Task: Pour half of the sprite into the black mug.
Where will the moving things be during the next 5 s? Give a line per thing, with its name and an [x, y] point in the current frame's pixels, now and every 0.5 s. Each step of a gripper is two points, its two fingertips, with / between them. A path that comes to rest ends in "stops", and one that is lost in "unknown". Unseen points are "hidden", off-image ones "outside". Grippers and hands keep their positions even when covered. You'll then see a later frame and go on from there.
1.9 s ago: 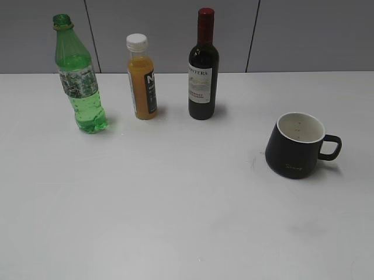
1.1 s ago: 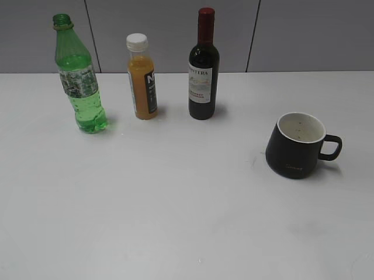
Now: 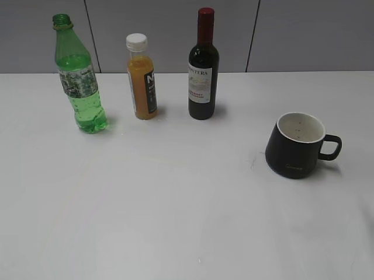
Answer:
robot's right gripper: outside [355, 97]/outside [361, 130]/outside [346, 158]/outside [339, 156]/outside [337, 153]/outside [335, 155]/[372, 156] [336, 152]/[373, 153] [329, 152]/[364, 152] [335, 151]/[370, 152] [332, 144]/[367, 144]

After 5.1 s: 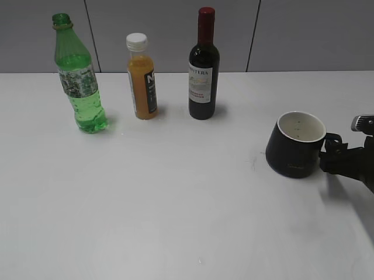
black mug: [299, 144] [298, 143] [298, 143] [297, 142] [297, 142] [296, 142] [295, 142] [289, 143] [267, 137] [220, 142] [176, 162]
robot's right gripper: [332, 143]/[366, 143] [332, 144]/[366, 144] [331, 138]/[365, 138] [322, 140]/[354, 138] [322, 139]/[349, 137] [325, 139]/[338, 137] [329, 138]/[331, 137] [318, 134]/[320, 134] [292, 115]/[293, 114] [231, 107]/[232, 106] [173, 119]/[174, 117]

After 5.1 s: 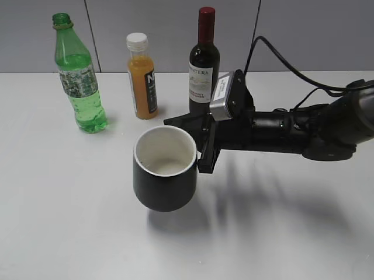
robot's right gripper: [167, 124]/[167, 123] [161, 130]/[161, 129] [165, 138]/[166, 137] [165, 140]/[167, 135] [178, 139]/[181, 133] [208, 119]/[215, 110] [278, 81]/[307, 65] [352, 78]/outside [364, 58]/outside outside outside

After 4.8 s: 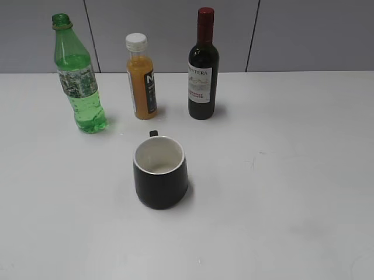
robot's left gripper: outside outside outside outside outside outside outside outside outside outside [10, 49]/[52, 56]

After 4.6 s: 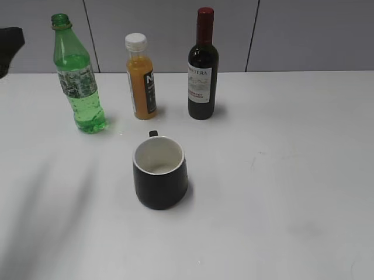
green Sprite bottle: [79, 78] [79, 78] [79, 78] [79, 78] [78, 78] [76, 77] [74, 76] [58, 73] [55, 75] [64, 81] [66, 85]
robot's left gripper: outside/[14, 34] [16, 53]/[57, 59] [37, 67]/[75, 74] [52, 76]/[87, 81] [66, 78]/[98, 82] [71, 77]/[96, 80] [72, 76]/[92, 81] [48, 67]/[70, 81] [53, 65]/[70, 86] [54, 64]/[68, 87] [66, 65]/[76, 89]

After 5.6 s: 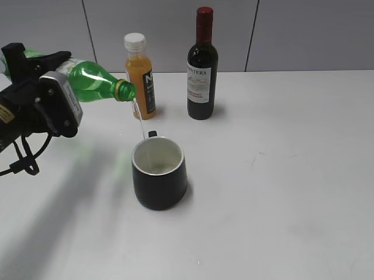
green Sprite bottle: [64, 77] [65, 79] [65, 79] [64, 78] [64, 77] [61, 73] [58, 69] [47, 63] [60, 64] [68, 78] [75, 80]
robot's left gripper: [64, 55]/[73, 78] [65, 55]/[73, 79] [66, 56]/[72, 79] [66, 55]/[72, 78] [66, 54]/[71, 78] [63, 54]/[74, 78] [59, 58]/[81, 75] [44, 58]/[68, 62] [61, 64]/[82, 67] [66, 79]/[86, 80] [71, 77]/[99, 82]

